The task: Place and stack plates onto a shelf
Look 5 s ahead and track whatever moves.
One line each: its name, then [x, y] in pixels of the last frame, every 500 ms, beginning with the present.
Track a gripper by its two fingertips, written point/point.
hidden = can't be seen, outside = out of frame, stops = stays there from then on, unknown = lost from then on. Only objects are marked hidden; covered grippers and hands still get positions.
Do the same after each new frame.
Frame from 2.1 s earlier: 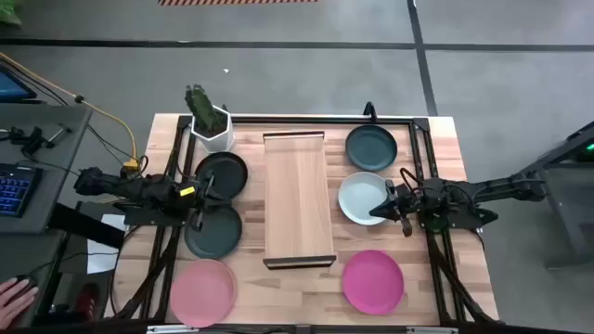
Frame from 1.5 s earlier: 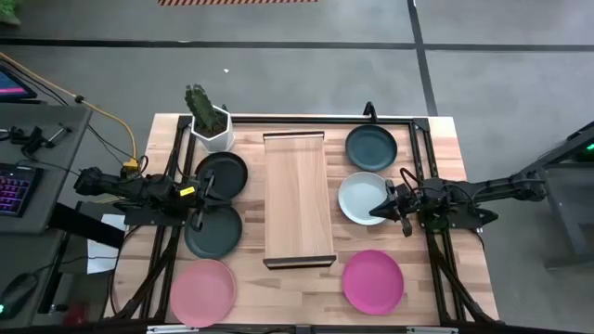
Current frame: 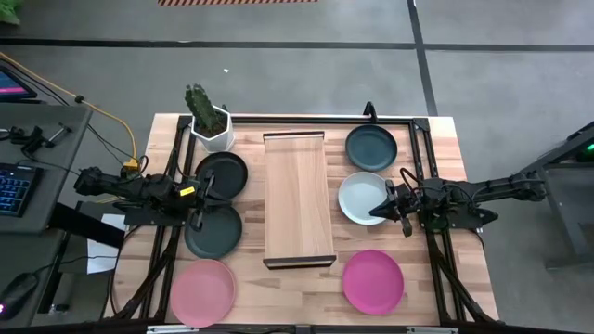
robot's left gripper: [232, 204]/[232, 204] [232, 204]/[232, 204] [232, 204]/[232, 204] [232, 204]/[232, 204] [232, 204]/[232, 204] [232, 204]/[232, 204] [233, 195]/[233, 195] [232, 181]/[232, 181] [233, 188]/[233, 188] [230, 176]/[230, 176] [225, 170]/[225, 170]
robot's right gripper: [370, 214]/[370, 214] [370, 214]/[370, 214] [370, 214]/[370, 214] [369, 207]/[369, 207] [384, 173]/[384, 173] [365, 168]/[365, 167] [384, 176]/[394, 173] [385, 185]/[396, 181] [383, 192]/[393, 189] [381, 193]/[386, 190] [381, 187]/[381, 187]

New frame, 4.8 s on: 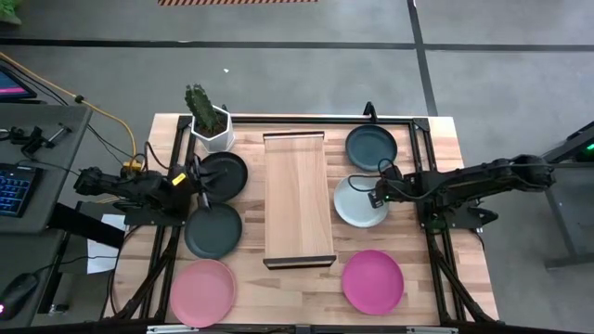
light blue plate: [361, 200] [368, 191] [366, 156] [331, 163] [297, 171] [297, 164] [302, 168] [300, 168] stops
robot's right gripper: [382, 191]/[382, 191] [389, 173]/[389, 173] [390, 140]/[390, 140] [330, 146]/[330, 146] [315, 149]/[315, 149] [316, 145]/[316, 144] [313, 140]/[317, 137] [319, 195]/[318, 189] [323, 202]/[323, 202] [322, 194]/[322, 194] [314, 191]/[314, 191]

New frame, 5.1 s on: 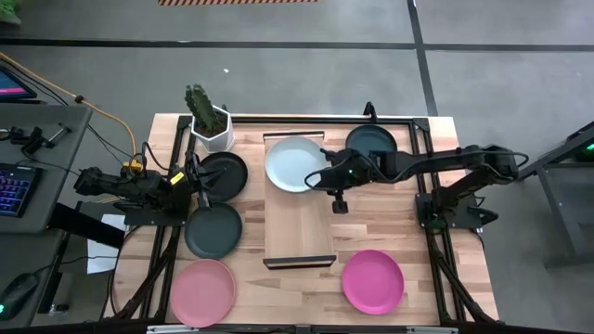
robot's left gripper: [226, 170]/[226, 170] [226, 170]/[226, 170] [226, 170]/[226, 170] [216, 157]/[216, 157] [232, 165]/[232, 165] [238, 174]/[238, 174] [242, 188]/[242, 188] [239, 180]/[242, 185] [236, 183]/[239, 189] [239, 186]/[243, 192] [239, 187]/[242, 192]
robot's right gripper: [313, 188]/[313, 188] [314, 189]/[314, 189] [318, 170]/[318, 170] [327, 153]/[327, 153] [340, 143]/[340, 143] [350, 146]/[350, 146] stops

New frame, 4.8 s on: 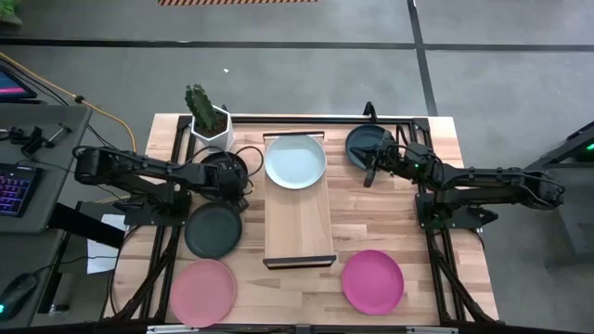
black plate: [221, 176] [221, 173] [221, 174] [222, 175] [222, 176] [224, 174] [244, 163] [275, 194] [291, 212] [296, 220] [297, 222]
robot's left gripper: [239, 188]/[242, 193] [238, 188]/[240, 191] [241, 189]/[241, 190] [238, 192]/[238, 193] [234, 195]/[234, 195] [234, 196]/[234, 197] [251, 192]/[251, 192] [271, 227]/[271, 227] [270, 242]/[270, 242] [273, 247]/[273, 247] [277, 242]/[277, 242]

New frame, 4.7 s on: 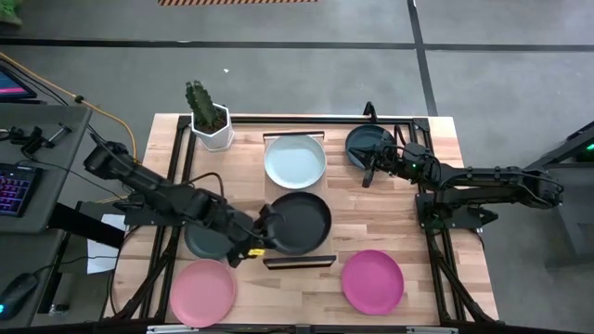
robot's left gripper: [275, 245]/[275, 245] [277, 243]/[277, 244] [276, 246]/[274, 249] [270, 216]/[267, 224] [251, 193]/[251, 202] [243, 182]/[243, 191] stops
robot's right gripper: [349, 149]/[349, 149] [349, 149]/[349, 149] [349, 149]/[349, 149] [349, 149]/[349, 149] [349, 149]/[349, 149] [349, 148]/[349, 148] [349, 149]/[349, 149] [353, 183]/[353, 183] [375, 222]/[378, 216] [376, 247]/[379, 242] [376, 254]/[379, 248]

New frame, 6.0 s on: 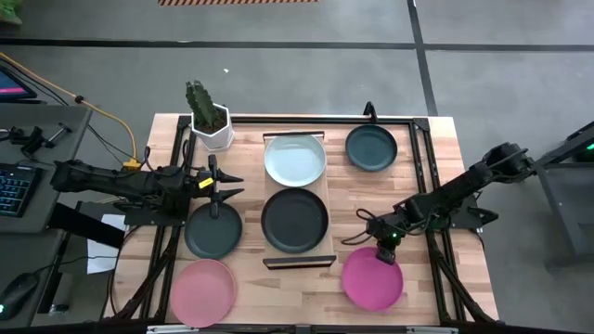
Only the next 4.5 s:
magenta plate: [372, 278] [375, 285] [352, 261] [308, 184] [292, 151] [296, 152] [296, 153] [296, 155] stops
robot's right gripper: [379, 254]/[379, 254] [385, 263]/[385, 263] [357, 235]/[357, 235] [317, 142]/[317, 142] [316, 126]/[316, 126] [317, 132]/[317, 132] [314, 135]/[314, 135] [314, 135]/[314, 135] [314, 136]/[316, 134] [316, 132]/[319, 129]

